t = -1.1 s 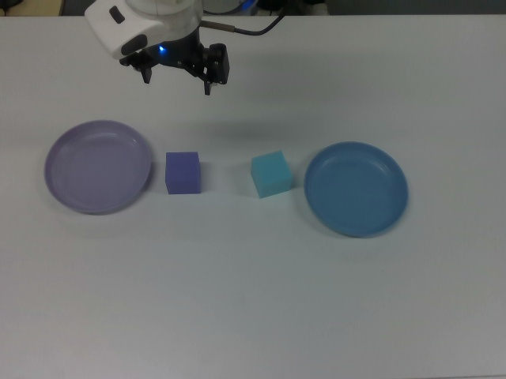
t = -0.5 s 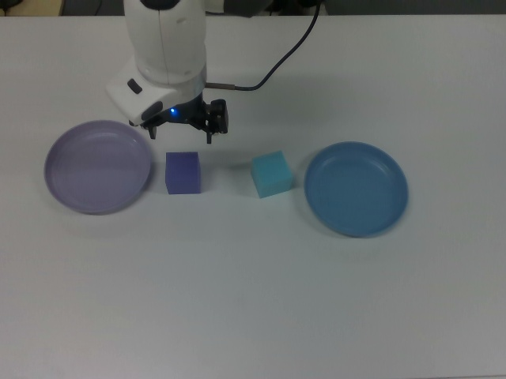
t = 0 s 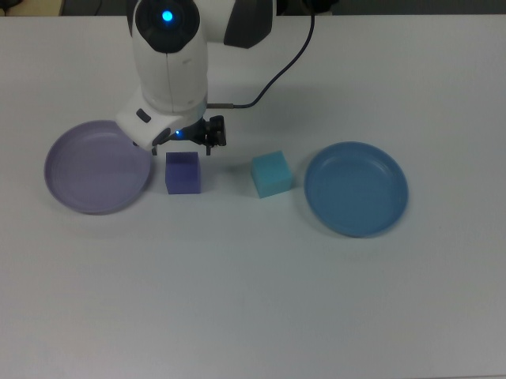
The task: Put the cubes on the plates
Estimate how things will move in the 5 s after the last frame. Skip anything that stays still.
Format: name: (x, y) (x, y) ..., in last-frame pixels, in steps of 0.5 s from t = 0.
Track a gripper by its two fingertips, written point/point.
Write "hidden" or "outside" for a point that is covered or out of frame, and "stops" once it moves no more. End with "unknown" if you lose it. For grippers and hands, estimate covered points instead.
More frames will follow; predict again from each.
purple cube: (183, 173) (183, 173) (181, 174) (160, 174) (89, 159) (94, 160) stops
gripper: (158, 151)/(207, 151) (158, 161)/(205, 161) (165, 169)/(200, 170) (153, 166)/(184, 171) (79, 145)/(110, 153) (73, 146)/(116, 157) (69, 129)/(119, 141) (164, 141)/(215, 143) (233, 157)/(279, 151) (259, 160)/(303, 151) (258, 169)/(301, 160)

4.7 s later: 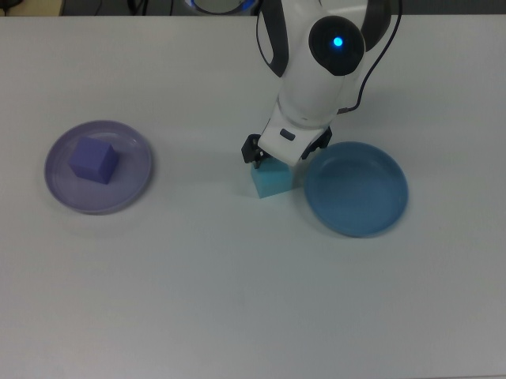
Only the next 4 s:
light blue cube: (271, 174) (273, 174) (277, 175) (286, 176) (320, 171) (346, 172) (342, 179) stops
gripper: (258, 164)/(302, 155) (256, 174)/(298, 165) (259, 176)/(290, 170) (266, 177)/(297, 174) (306, 170)/(337, 168) (333, 163)/(374, 160) (322, 155)/(370, 154) (224, 133)/(275, 138) (156, 113)/(210, 121)

